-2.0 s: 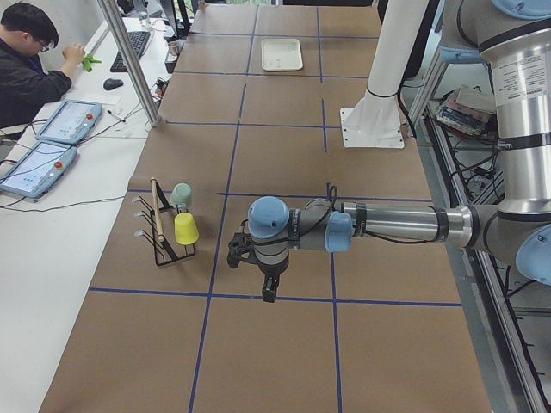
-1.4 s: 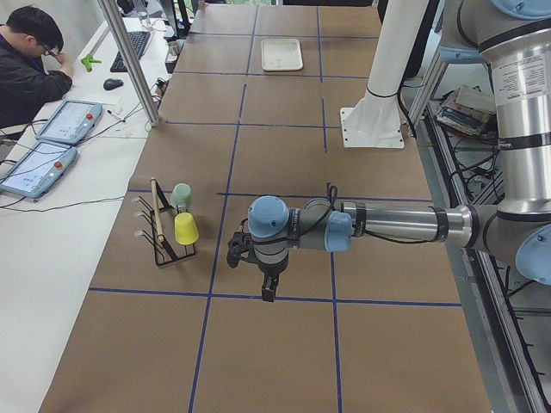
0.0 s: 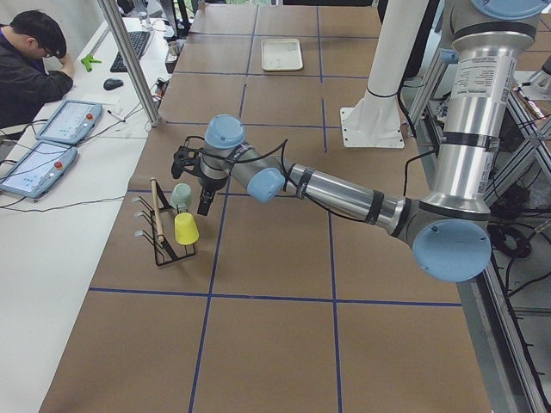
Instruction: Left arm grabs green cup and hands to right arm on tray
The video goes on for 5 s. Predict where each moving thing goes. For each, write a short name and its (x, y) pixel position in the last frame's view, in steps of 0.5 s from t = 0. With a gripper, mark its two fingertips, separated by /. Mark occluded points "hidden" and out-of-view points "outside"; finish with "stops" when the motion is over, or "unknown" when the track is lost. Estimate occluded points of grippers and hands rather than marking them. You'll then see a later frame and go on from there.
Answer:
pale green cup: (181, 196) (181, 196) (181, 196) (181, 196) (181, 196) (181, 196) (181, 196) (181, 196) (181, 194) (180, 189) (180, 183)
robot's left gripper: (199, 205)/(206, 182) (180, 187)/(184, 165) (175, 184)/(179, 163) (175, 196)/(179, 174) (178, 201)/(182, 180) (180, 203)/(184, 182) (180, 203)/(184, 182) (180, 201)/(184, 180) (180, 201)/(184, 182) (179, 199)/(182, 185) (176, 188)/(181, 173)

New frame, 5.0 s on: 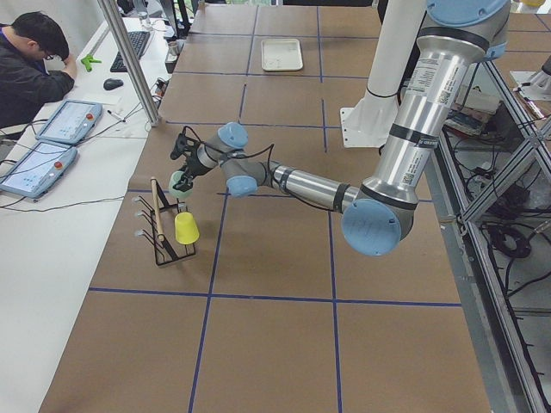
pale green cup: (179, 184) (191, 164) (202, 144) (215, 124) (232, 106) (250, 87) (265, 74) (277, 65) (287, 58) (292, 55) (297, 53)
robot's left gripper: (177, 189)/(181, 175) (173, 169)/(178, 155) (187, 157)/(188, 142) (215, 131)/(213, 115) (242, 103)/(238, 87) (254, 91)/(249, 75) (262, 82)/(257, 65) (275, 74)/(270, 58) (283, 72)/(279, 56) (292, 69)/(288, 53) (294, 68)/(290, 52)
robot's right gripper: (287, 2)/outside (287, 2)/outside (285, 2)/outside outside outside/(267, 1) (261, 5)/(261, 10) (267, 11)/(266, 24) (286, 21)/(285, 40) (294, 29)/(294, 49) stops

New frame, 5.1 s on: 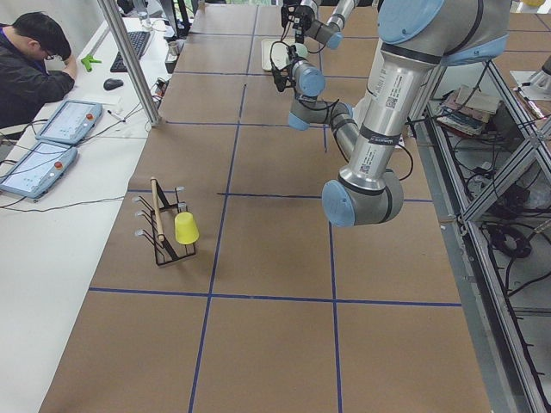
pale green cup: (298, 52) (302, 51) (303, 51) (303, 51) (303, 51) (303, 51) (302, 50) (299, 52) (292, 52) (283, 45) (273, 37)
robot's left gripper: (295, 68)/(291, 52) (301, 65)/(296, 50) (301, 64)/(297, 49) (301, 64)/(297, 49) (301, 64)/(297, 49) (301, 64)/(296, 48) (299, 68)/(293, 46) (285, 76)/(279, 54) (255, 112)/(250, 90) (235, 144)/(231, 122) (222, 188)/(226, 166)
robot's right gripper: (294, 28)/(294, 49) (293, 29)/(293, 50) (294, 30)/(294, 50) (295, 30)/(296, 50) (297, 36)/(297, 49) (297, 41)/(297, 46) (298, 43)/(298, 44) (298, 43)/(298, 43) (283, 51)/(283, 51) (268, 52)/(268, 52) (267, 42)/(268, 42)

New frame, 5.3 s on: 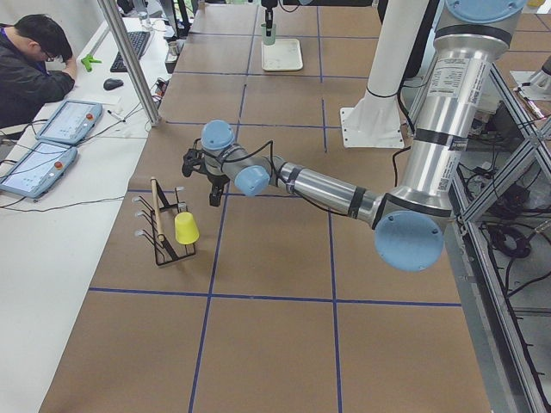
pale green cup: (269, 34) (271, 28) (274, 22) (277, 19) (279, 30) (281, 41) (282, 48) stops
robot's left gripper: (215, 214)/(224, 191) (231, 276)/(242, 249) (253, 295)/(260, 265) (255, 301)/(263, 271) (256, 303)/(264, 273) (255, 303)/(263, 272) (255, 303)/(263, 272) (255, 303)/(263, 272) (256, 305)/(264, 274) (262, 309)/(269, 278) (265, 307)/(272, 276)
robot's right gripper: (270, 33)/(270, 33) (279, 20)/(279, 20) (282, 18)/(282, 18) (279, 22)/(278, 22) (278, 35)/(278, 35) (282, 44)/(282, 44) (283, 48)/(281, 43) (281, 37)/(279, 29) (283, 12)/(280, 3) (295, 6)/outside (296, 5)/outside

